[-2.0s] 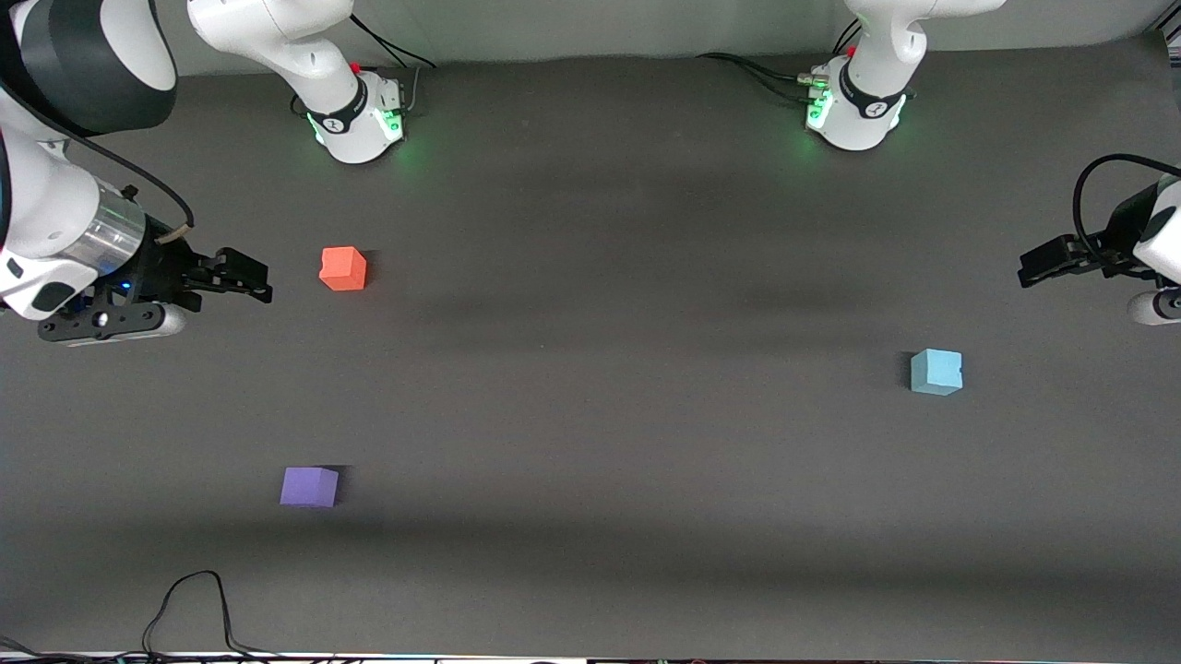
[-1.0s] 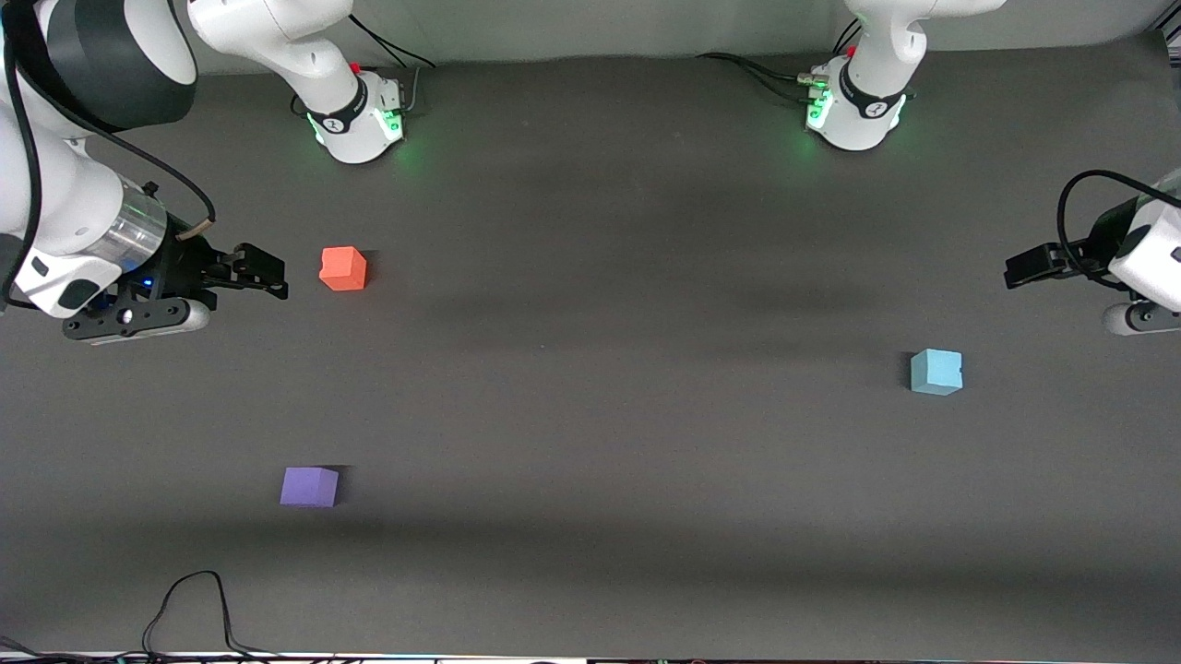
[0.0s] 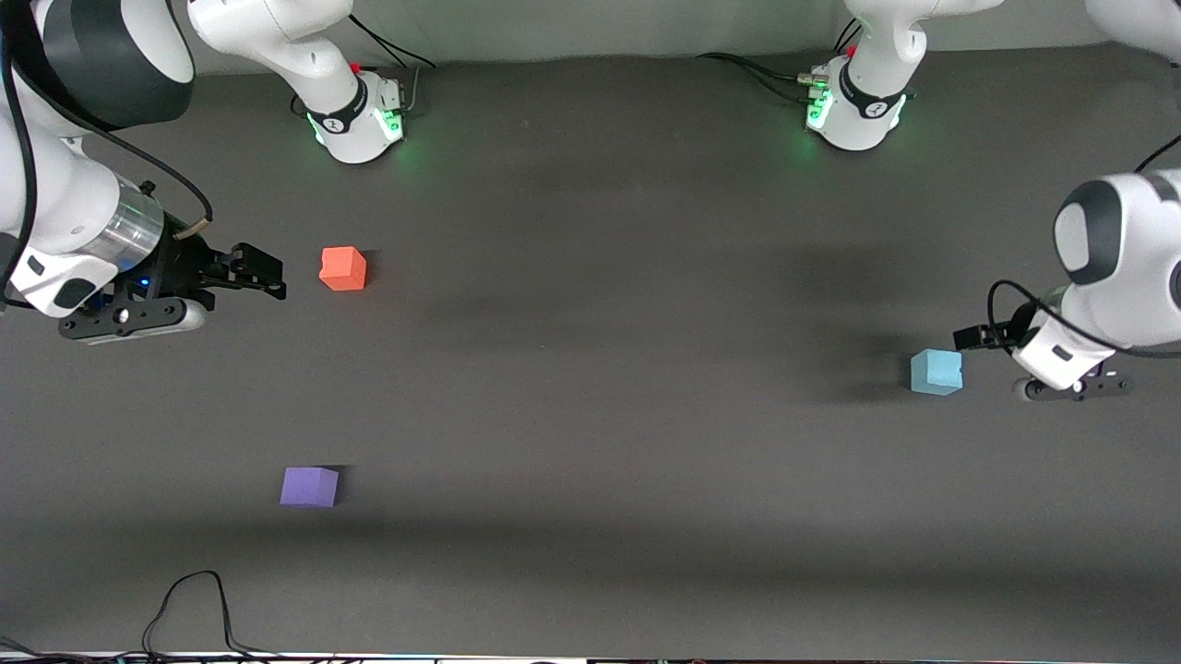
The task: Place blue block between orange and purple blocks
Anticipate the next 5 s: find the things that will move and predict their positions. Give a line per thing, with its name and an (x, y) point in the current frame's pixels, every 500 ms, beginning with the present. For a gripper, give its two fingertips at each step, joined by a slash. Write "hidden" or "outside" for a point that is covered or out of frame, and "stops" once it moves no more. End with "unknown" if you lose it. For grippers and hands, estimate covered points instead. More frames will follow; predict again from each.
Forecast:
light blue block: (937, 373) (937, 373) (937, 373) (951, 363) (996, 302) (931, 252) (753, 238) hidden (613, 315) hidden hidden
robot's left gripper: (962, 344)/(1021, 339) (935, 364)/(989, 362) (914, 372)/(963, 370) (924, 372)/(953, 371) (986, 301)/(1020, 299) (952, 241)/(991, 239) (726, 228)/(763, 224) (596, 244)/(628, 240) (597, 295)/(625, 291) (596, 314)/(622, 311) (584, 316)/(619, 311)

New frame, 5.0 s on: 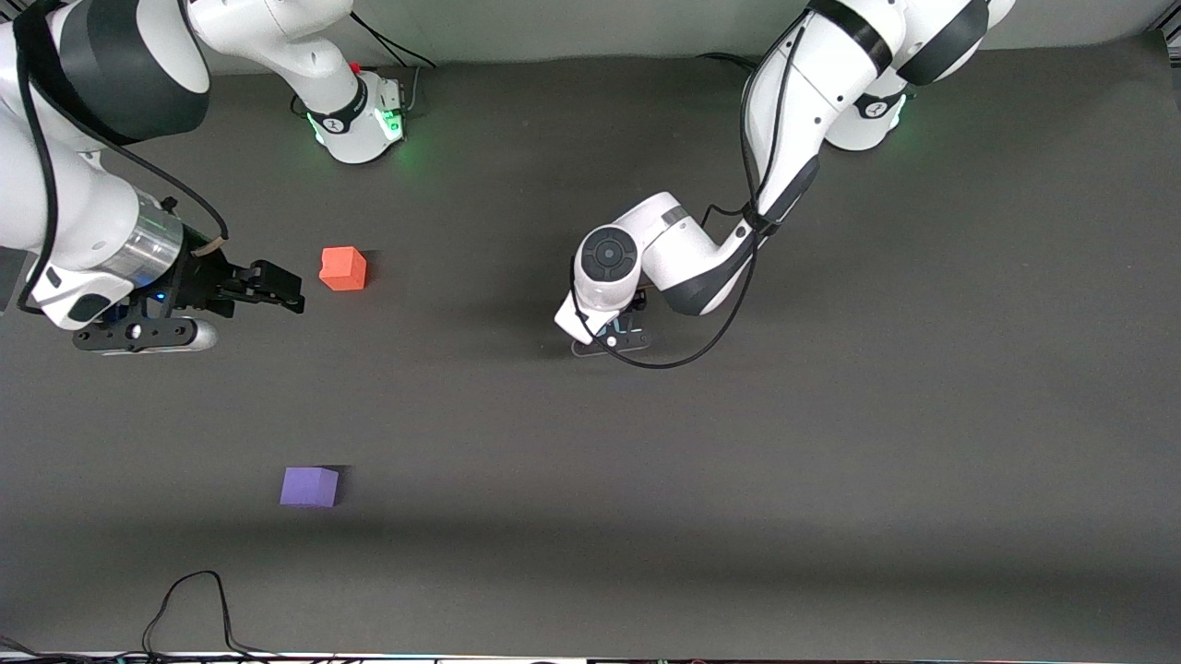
light blue block: hidden hidden hidden (602, 317) (602, 317) (602, 317) (602, 317) (599, 319) (579, 331) (525, 352) (366, 365)
robot's left gripper: (582, 316)/(620, 311) (588, 330)/(638, 321) (693, 335)/(754, 323) (866, 330)/(936, 323) (1001, 297)/(1079, 286) (1031, 283)/(1110, 273) (1016, 282)/(1092, 272) (1012, 279)/(1088, 270) stops
robot's right gripper: (235, 310)/(300, 306) (204, 308)/(270, 310) (241, 297)/(306, 296) (403, 289)/(465, 288) (522, 301)/(579, 303) (571, 319)/(621, 319) (580, 309)/(627, 309) (582, 315)/(616, 315) (577, 331)/(605, 333) (507, 346)/(537, 352) (343, 362)/(376, 366)

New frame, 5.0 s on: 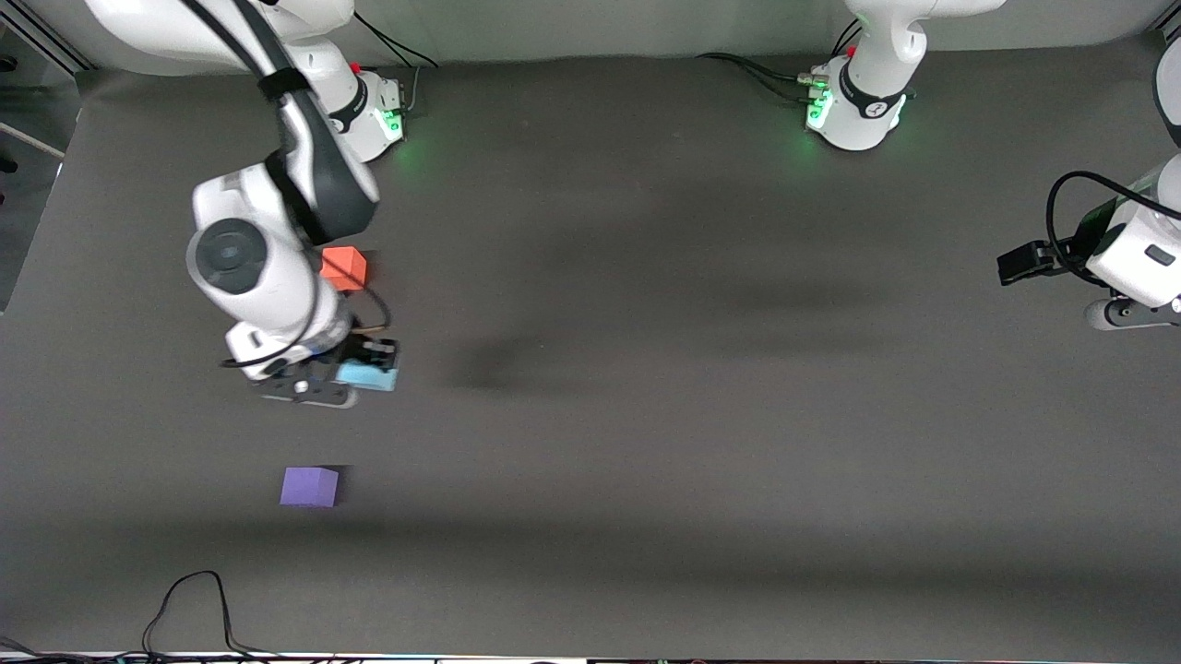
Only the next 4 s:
light blue block: (369, 365) (311, 367) (318, 365) (327, 370) stops
robot's left gripper: (1006, 278)/(1082, 269) (1006, 278)/(1081, 269) (1005, 277)/(1081, 269) (1005, 277)/(1081, 268) (1005, 276)/(1081, 268) (1005, 275)/(1081, 266) (1015, 244)/(1096, 233) stops
robot's right gripper: (351, 362)/(383, 366) (289, 367)/(320, 368) (303, 363)/(332, 363) (313, 369)/(340, 368) (306, 369)/(345, 369) (257, 354)/(308, 356) (163, 267)/(222, 272) (127, 211)/(192, 213) (117, 212)/(183, 215)

